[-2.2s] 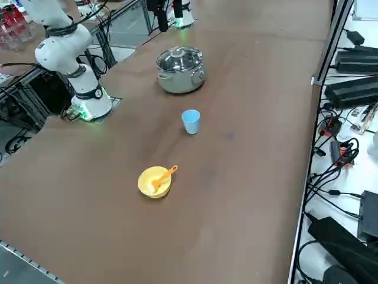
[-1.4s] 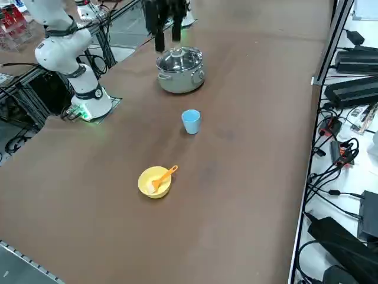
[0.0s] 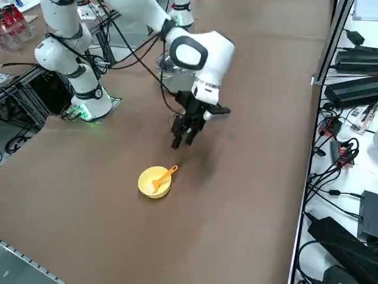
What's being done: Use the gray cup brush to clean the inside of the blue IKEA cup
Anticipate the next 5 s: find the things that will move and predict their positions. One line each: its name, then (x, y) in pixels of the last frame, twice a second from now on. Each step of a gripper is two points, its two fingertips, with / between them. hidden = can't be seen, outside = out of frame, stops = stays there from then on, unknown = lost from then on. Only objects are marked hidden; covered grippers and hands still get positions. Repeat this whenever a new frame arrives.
orange brush with white bristles: (161, 180) (161, 180) (161, 180) (161, 180) (161, 180) (161, 180) (160, 178) (167, 160) (185, 127) (202, 93) (199, 98)
gripper: (174, 148)/(188, 145) (172, 163)/(183, 162) (173, 169)/(183, 168) (169, 172)/(179, 171) (168, 172)/(177, 172) (168, 173)/(172, 173) (167, 170)/(168, 170) (169, 157)/(170, 157) (191, 117)/(191, 117) (206, 82)/(207, 82) (206, 86)/(207, 85)

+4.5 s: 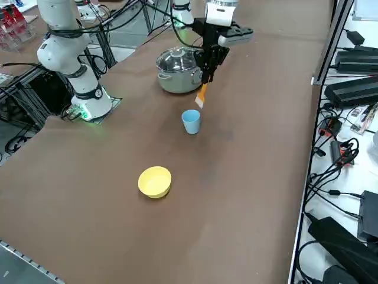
orange brush with white bristles: (202, 93) (199, 98) (196, 102) (194, 106) (193, 110) (192, 115) (192, 114) (191, 113) (192, 113) (197, 113) (203, 112)
gripper: (206, 82)/(207, 82) (206, 86)/(207, 85) (199, 90)/(200, 90) (197, 96)/(197, 96) (190, 103)/(191, 103) (194, 106)/(195, 106) (200, 103)/(201, 103) (197, 101)/(198, 101) (191, 107)/(192, 107) (194, 110)/(195, 110) (205, 103)/(206, 103)

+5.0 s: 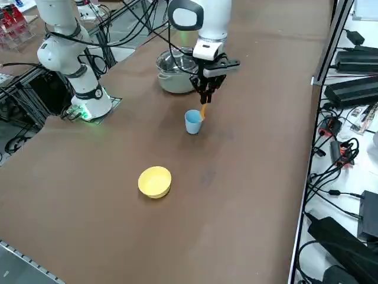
orange brush with white bristles: (203, 112) (197, 112) (191, 111) (189, 111) (194, 114) (193, 113) (191, 110) (188, 109) (186, 113) (182, 122) (170, 142)
gripper: (205, 103)/(206, 103) (203, 100)/(203, 99) (192, 100)/(193, 100) (190, 104)/(191, 104) (196, 105)/(197, 105) (203, 102)/(204, 102) (202, 98)/(202, 98) (193, 99)/(194, 99) (197, 99)/(198, 99) (183, 113)/(184, 113) (169, 134)/(170, 134)

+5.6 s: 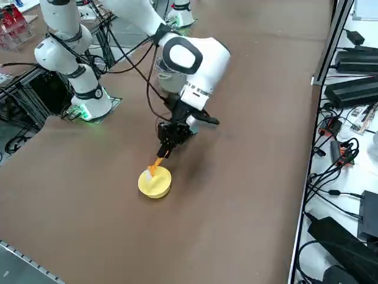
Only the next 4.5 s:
orange brush with white bristles: (154, 167) (154, 175) (155, 179) (157, 180) (160, 181) stops
gripper: (162, 156)/(163, 156) (161, 165)/(162, 165) (160, 168)/(162, 168) (158, 165)/(171, 166) (171, 139)/(191, 135) (176, 109)/(195, 101) (176, 69)/(194, 56) (169, 44)/(188, 28) (166, 39)/(183, 24) (167, 34)/(181, 20)

